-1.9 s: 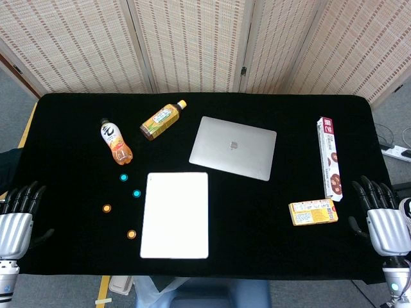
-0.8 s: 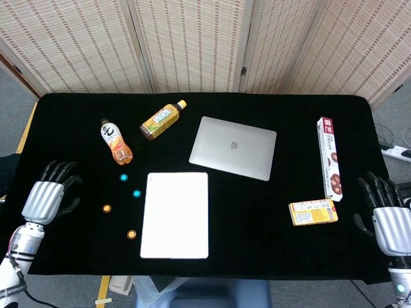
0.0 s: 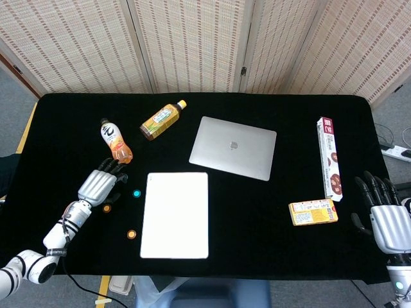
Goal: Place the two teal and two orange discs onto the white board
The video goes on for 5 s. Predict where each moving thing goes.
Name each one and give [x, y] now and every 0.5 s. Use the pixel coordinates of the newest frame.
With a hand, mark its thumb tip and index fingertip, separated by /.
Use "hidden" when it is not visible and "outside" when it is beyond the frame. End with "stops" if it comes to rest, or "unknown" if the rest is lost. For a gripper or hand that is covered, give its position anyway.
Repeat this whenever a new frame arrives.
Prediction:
teal disc: [137, 193] [137, 193] [137, 193] [137, 193] [139, 193] [139, 193] [149, 197] [162, 201] stops
left robot hand: [119, 194]/[125, 181] [132, 198]/[139, 185] [133, 198]/[139, 187] [134, 197]/[139, 188] [136, 198]/[140, 189] [136, 198]/[140, 189] [146, 201]/[151, 191] [158, 204]/[167, 188] [137, 190]/[143, 175] [125, 186]/[130, 172] [121, 184]/[126, 171]
right robot hand: [353, 214]/[356, 178] [354, 216]/[357, 179] [354, 217]/[358, 180] [355, 217]/[358, 180] [355, 217]/[359, 181] [356, 217]/[360, 181] [358, 217]/[362, 182] stops

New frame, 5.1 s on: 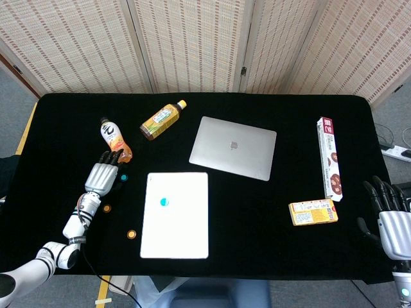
teal disc: [124, 177] [124, 177] [124, 177] [124, 177] [120, 183] [119, 187] [119, 187] [123, 188] [130, 190] [150, 195] [155, 200]
left robot hand: [121, 184]/[125, 170] [121, 187]/[125, 171] [121, 189]/[125, 172] [121, 189]/[125, 173] [119, 192]/[122, 179] [117, 192]/[121, 181] [117, 192]/[120, 182] [120, 192]/[123, 183] [128, 195]/[131, 185] [147, 200]/[153, 190] [152, 205]/[158, 194]

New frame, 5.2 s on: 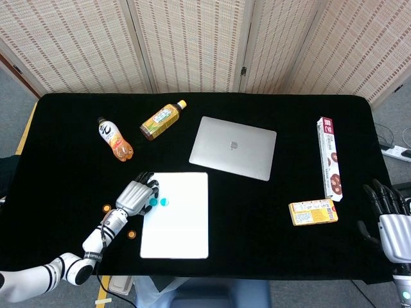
orange disc: [107, 209] [107, 209] [107, 209] [107, 209] [107, 209] [108, 208] [117, 210] [128, 212] [149, 220] [152, 221] [153, 221]
left robot hand: [150, 207]/[156, 196] [147, 205]/[154, 192] [129, 204]/[136, 188] [105, 209]/[110, 197] [103, 213]/[107, 202] [104, 213]/[108, 203] [114, 214]/[118, 204] [125, 217]/[130, 207] [146, 225]/[152, 215] [148, 226]/[154, 216] [141, 227]/[148, 214]

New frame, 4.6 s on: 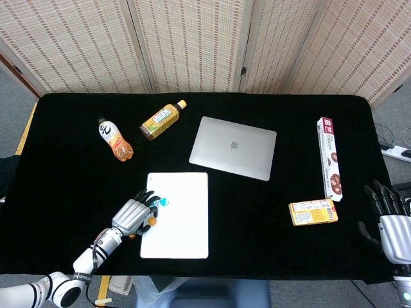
orange disc: [132, 234] [132, 234] [132, 234] [132, 234] [132, 234] [133, 232] [140, 225] [161, 219] [167, 220] stops
left robot hand: [149, 227]/[155, 216] [139, 227]/[146, 213] [130, 233]/[136, 220] [128, 239]/[133, 228] [129, 240]/[134, 229] [131, 238]/[136, 228] [139, 231]/[144, 220] [160, 226]/[166, 215] [162, 223]/[170, 209] [115, 198]/[119, 172] [64, 205]/[60, 178]

